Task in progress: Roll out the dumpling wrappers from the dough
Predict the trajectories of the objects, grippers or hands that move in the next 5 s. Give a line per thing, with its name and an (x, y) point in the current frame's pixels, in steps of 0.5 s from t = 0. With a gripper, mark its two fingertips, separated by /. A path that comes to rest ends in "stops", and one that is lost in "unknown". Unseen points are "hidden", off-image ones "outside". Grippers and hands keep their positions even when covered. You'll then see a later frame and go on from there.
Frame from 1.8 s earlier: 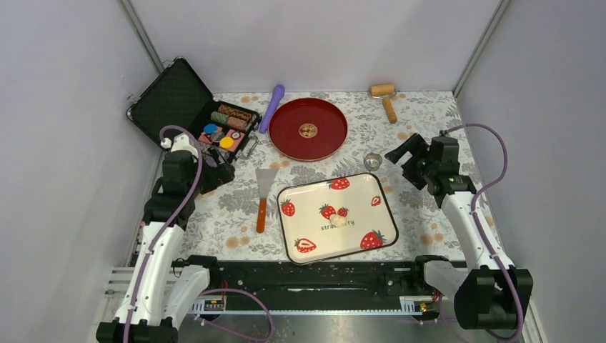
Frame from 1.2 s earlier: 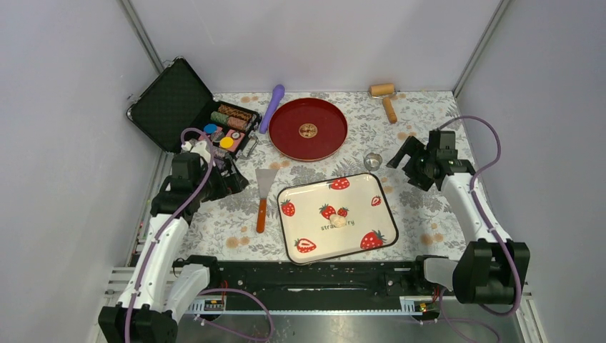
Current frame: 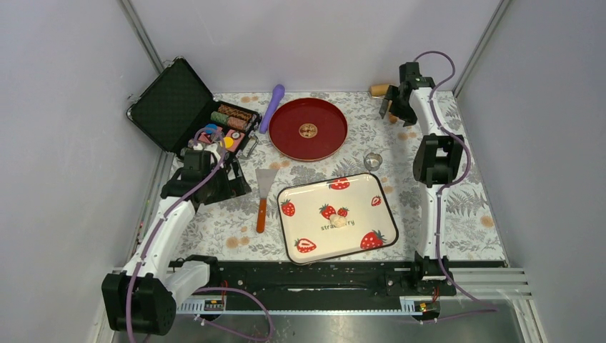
wooden dough roller: (385, 99) (385, 99) (385, 99) (385, 99) (384, 98) (382, 98) (381, 98) (379, 100) (373, 104) (372, 117) (371, 121)
robot's right gripper: (384, 118)/(404, 125) (390, 118)/(408, 127) (386, 113)/(401, 126) (391, 107)/(399, 123) (390, 106)/(394, 122) (385, 107)/(389, 119) (386, 104)/(391, 115) (376, 108)/(380, 118) (367, 116)/(370, 120) (371, 129)/(375, 134) (362, 126)/(374, 133)

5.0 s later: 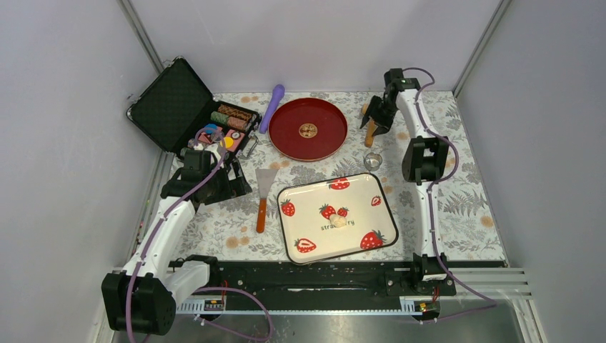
wooden dough roller: (371, 121) (371, 121) (372, 121) (372, 122) (372, 122) (372, 122) (368, 127) (362, 120) (314, 135) (296, 154) (290, 158)
robot's left gripper: (225, 196)/(250, 189) (225, 196)/(250, 189) (226, 196)/(250, 189) (226, 196)/(251, 189) (227, 187)/(251, 180) (229, 182)/(254, 176) (233, 173)/(257, 168) (249, 153)/(270, 151) (256, 140)/(276, 149) (266, 142)/(281, 159) (281, 146)/(290, 162)
robot's right gripper: (361, 128)/(372, 135) (366, 140)/(379, 143) (366, 143)/(374, 145) (366, 145)/(374, 146) (371, 124)/(379, 126) (373, 121)/(381, 123) (374, 111)/(382, 113) (368, 106)/(377, 108) (322, 119)/(330, 120) (304, 136)/(312, 137) (297, 140)/(305, 141)

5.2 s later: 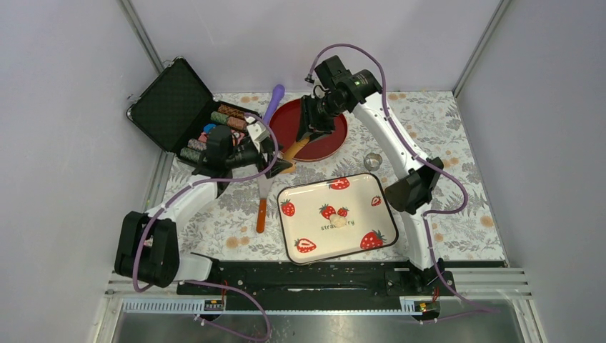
wooden dough roller: (288, 159) (287, 161) (274, 159) (263, 159) (249, 165) (241, 158) (239, 158) (238, 159) (238, 161) (247, 161) (271, 161)
robot's left gripper: (284, 147)/(293, 163) (293, 151)/(296, 157) (287, 149)/(290, 155) (267, 148)/(273, 155) (255, 154)/(259, 160) (247, 145)/(251, 151) (244, 145)/(248, 151) (244, 146)/(247, 152) (243, 147)/(247, 153) (238, 142)/(252, 159) (243, 145)/(266, 165)
robot's right gripper: (297, 140)/(305, 141) (295, 140)/(303, 141) (288, 136)/(309, 139) (291, 129)/(313, 140) (275, 137)/(290, 156) (264, 142)/(279, 161) (252, 147)/(263, 161) (252, 150)/(261, 163) (252, 150)/(259, 160) (253, 153)/(258, 160) (272, 158)/(278, 162)

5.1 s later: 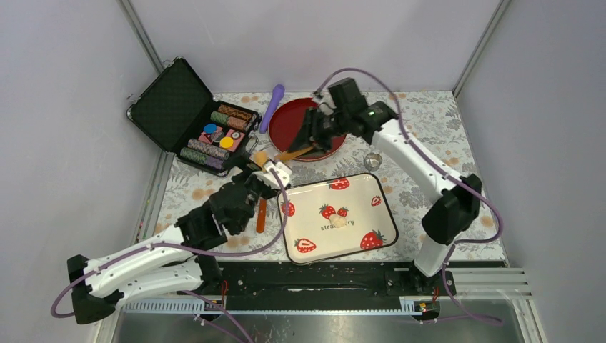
wooden dough roller: (277, 161) (313, 174) (337, 194) (350, 208) (351, 209) (350, 209) (348, 212) (346, 213) (342, 216) (338, 218) (334, 216)
robot's left gripper: (244, 146)/(271, 166) (249, 164)/(280, 177) (261, 200)/(286, 197) (277, 229)/(292, 220) (282, 231)/(291, 225) stops
robot's right gripper: (289, 150)/(295, 154) (335, 159)/(343, 160) (350, 180)/(358, 180) (358, 199)/(366, 199) (358, 198)/(366, 198) (354, 197)/(362, 196) (352, 200)/(360, 199) (348, 201)/(357, 200) (348, 201)/(356, 200) (343, 205)/(351, 203) (337, 211)/(345, 210)

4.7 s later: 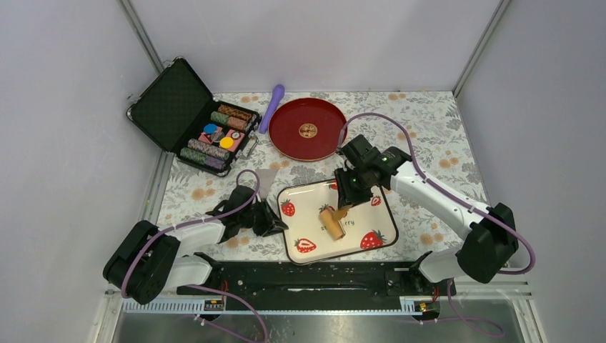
wooden dough roller: (335, 220) (333, 214) (334, 209) (339, 212) (341, 214) (339, 215) (337, 214) (334, 212) (330, 210) (328, 206) (326, 204)
strawberry print tray: (337, 218) (337, 218) (337, 218) (337, 218) (337, 218) (337, 218) (336, 218) (331, 215) (326, 213) (319, 208) (320, 206)
small piece of dough: hidden (338, 221) (338, 221) (338, 221) hidden hidden hidden hidden hidden (321, 210) (321, 209)
robot's left gripper: (284, 229)/(287, 227) (285, 229)/(287, 227) (285, 229)/(287, 227) (285, 229)/(287, 228) (285, 229)/(287, 228) (285, 229)/(287, 228) (285, 229)/(287, 228) (286, 229)/(286, 229) (282, 227)/(282, 226) (269, 225)/(270, 225) (270, 222)/(271, 221)
robot's right gripper: (340, 208)/(348, 206) (336, 211)/(344, 209) (343, 194)/(352, 193) (345, 200)/(354, 198) (342, 203)/(351, 201) (342, 202)/(351, 201) (342, 199)/(350, 197) (343, 199)/(350, 196) (339, 197)/(346, 195) (336, 200)/(343, 197) (331, 194)/(338, 192)

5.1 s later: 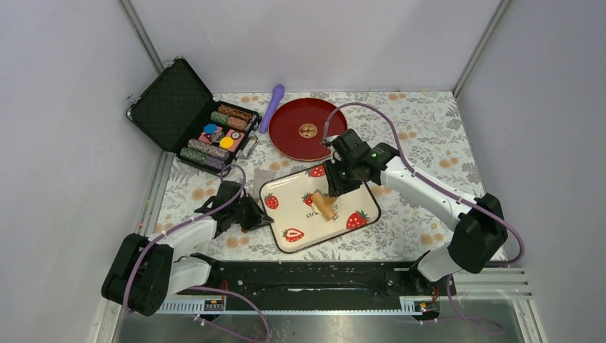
robot's right gripper: (331, 194)/(339, 192) (332, 197)/(339, 194) (329, 196)/(337, 193) (329, 200)/(336, 197) (327, 201)/(335, 198) (324, 204)/(331, 203) (318, 210)/(325, 209) (321, 191)/(328, 190) (332, 189)/(339, 188) (330, 195)/(338, 194) (330, 196)/(337, 194)

